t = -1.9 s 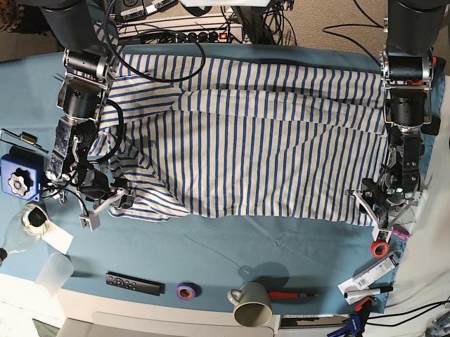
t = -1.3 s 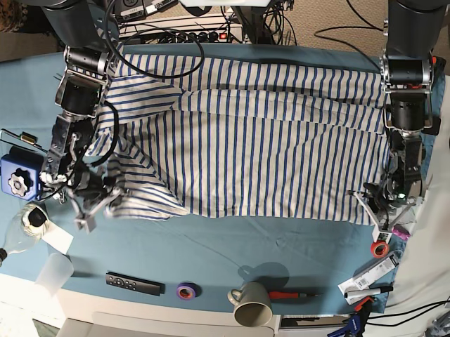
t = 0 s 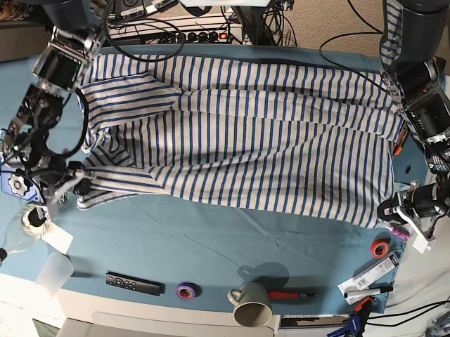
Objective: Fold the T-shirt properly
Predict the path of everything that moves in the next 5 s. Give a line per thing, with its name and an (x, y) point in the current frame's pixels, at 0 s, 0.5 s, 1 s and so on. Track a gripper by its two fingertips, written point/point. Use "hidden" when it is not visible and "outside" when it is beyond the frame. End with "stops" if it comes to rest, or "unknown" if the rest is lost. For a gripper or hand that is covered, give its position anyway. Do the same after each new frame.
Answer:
blue and white striped T-shirt: (240, 135) (238, 124) (236, 112) (234, 105) (234, 102) stops
robot's left gripper: (382, 218)/(381, 218) (396, 183)/(395, 183) (398, 157)/(397, 156) (400, 140)/(399, 139) (397, 126)/(396, 126) (405, 123)/(392, 121) (408, 138)/(395, 134) (403, 124)/(387, 121) (396, 119)/(379, 116) (391, 113)/(376, 112) (378, 112)/(375, 112)
robot's right gripper: (89, 182)/(88, 182) (88, 177)/(86, 177) (82, 148)/(81, 148) (65, 121)/(64, 121) (63, 115)/(62, 115) (73, 105)/(64, 105) (75, 107)/(65, 107) stops

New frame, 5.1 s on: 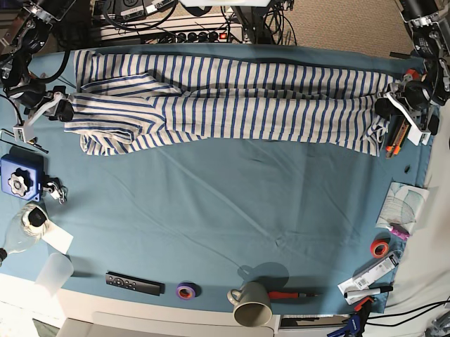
blue and white striped T-shirt: (231, 102) (227, 103) (202, 101) (185, 102) (178, 102) stops
robot's left gripper: (380, 113)/(377, 113) (379, 140)/(377, 139) (302, 127)/(300, 125) (226, 109)/(223, 107) (195, 109)/(192, 105) (196, 115)/(182, 97) (209, 117)/(208, 116) (270, 114)/(269, 114) (251, 100)/(251, 100) stops
robot's right gripper: (73, 111)/(64, 110) (72, 114)/(63, 114) (72, 115)/(63, 114) (72, 116)/(63, 115) (72, 116)/(63, 116) (72, 116)/(63, 116) (72, 117)/(62, 117) (70, 130)/(61, 130) (76, 122)/(67, 122) (77, 112)/(62, 111) (90, 103)/(78, 99)

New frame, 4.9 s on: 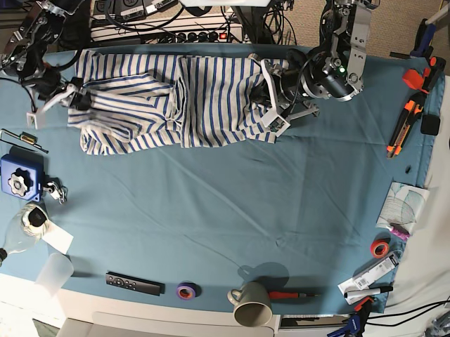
blue and white striped T-shirt: (176, 101) (176, 101) (178, 102) (179, 103) (179, 103) (190, 101) (205, 101) (215, 104) (224, 101) (234, 102) (239, 101)
robot's left gripper: (251, 100)/(251, 100) (251, 100)/(251, 100) (251, 100)/(251, 100) (251, 100)/(250, 99) (250, 100)/(250, 99) (235, 89)/(235, 89) (234, 86)/(233, 86) (233, 96)/(233, 96) (324, 119)/(323, 119) (347, 121)/(347, 121) (347, 121)/(347, 121)
robot's right gripper: (91, 100)/(78, 98) (92, 101)/(85, 99) (103, 101)/(101, 101) (96, 124)/(94, 125) (94, 120)/(91, 121) (134, 124)/(132, 125) (187, 110)/(185, 112) (212, 113)/(211, 116) (232, 98)/(230, 101) (281, 107)/(280, 110) (301, 96)/(299, 105)

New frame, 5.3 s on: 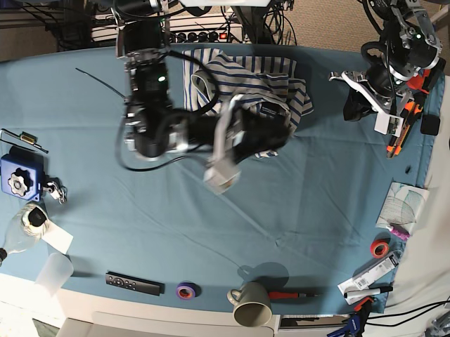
robot's left gripper: (347, 121)/(347, 121) (308, 115)/(308, 115) (249, 112)/(249, 112) (252, 121)/(251, 120) (270, 99)/(269, 98) (319, 121)/(318, 121) (314, 114)/(313, 114) (366, 114)/(365, 114) (362, 103)/(362, 103) stops
robot's right gripper: (276, 131)/(272, 140) (163, 173)/(157, 176) (139, 152)/(133, 155) (139, 152)/(132, 155) (139, 152)/(132, 155) (139, 152)/(132, 155) (139, 152)/(132, 155) (141, 139)/(135, 142) (161, 122)/(155, 125) (197, 105)/(188, 113) (172, 112)/(163, 120)

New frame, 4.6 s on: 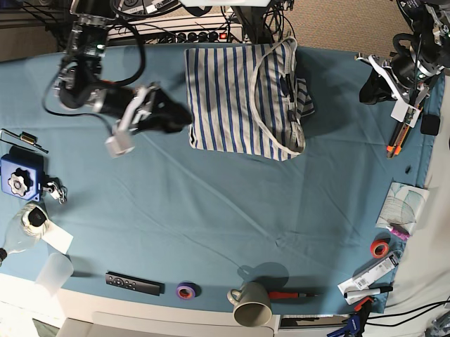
blue and white striped T-shirt: (245, 100) (245, 100) (245, 100) (245, 100) (245, 100) (245, 100) (245, 100) (245, 101) (247, 102) (250, 104) (254, 106)
robot's left gripper: (362, 103)/(362, 103) (361, 104)/(361, 104) (367, 106)/(355, 101) (367, 109)/(356, 103) (365, 109)/(354, 104) (367, 98)/(359, 95) (361, 96)/(349, 90) (351, 107)/(336, 99) (308, 106)/(294, 96) (302, 106)/(289, 99) (290, 124)/(278, 117)
robot's right gripper: (188, 114)/(179, 122) (179, 108)/(170, 117) (182, 106)/(172, 115) (191, 101)/(181, 108) (192, 99)/(182, 105) (150, 114)/(138, 118) (150, 101)/(138, 105) (189, 93)/(176, 100) (197, 91)/(185, 96) (201, 92)/(189, 97) (228, 80)/(226, 81)

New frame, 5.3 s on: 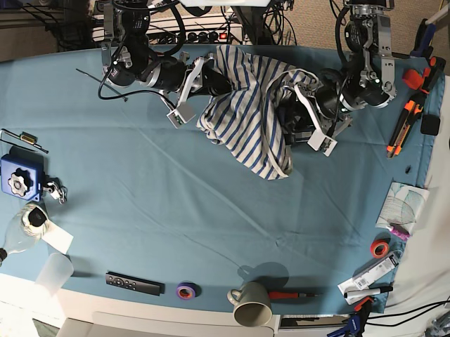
blue and white striped T-shirt: (257, 109) (240, 110) (226, 111) (217, 111) (210, 111) stops
robot's left gripper: (289, 129)/(277, 122) (258, 134)/(247, 128) (232, 145)/(221, 138) (225, 150)/(214, 143) (223, 156)/(213, 149) (225, 176)/(214, 168) (258, 155)/(247, 149) (256, 115)/(246, 108) (249, 107)/(239, 100) (222, 110)/(213, 101) (223, 113)/(219, 109)
robot's right gripper: (227, 78)/(226, 79) (230, 58)/(229, 59) (223, 60)/(221, 61) (212, 67)/(211, 67) (169, 66)/(169, 67) (156, 94)/(155, 96) (163, 102)/(162, 103) (186, 90)/(185, 91) (170, 105)/(169, 106) (170, 105)/(169, 106) (175, 96)/(174, 96)

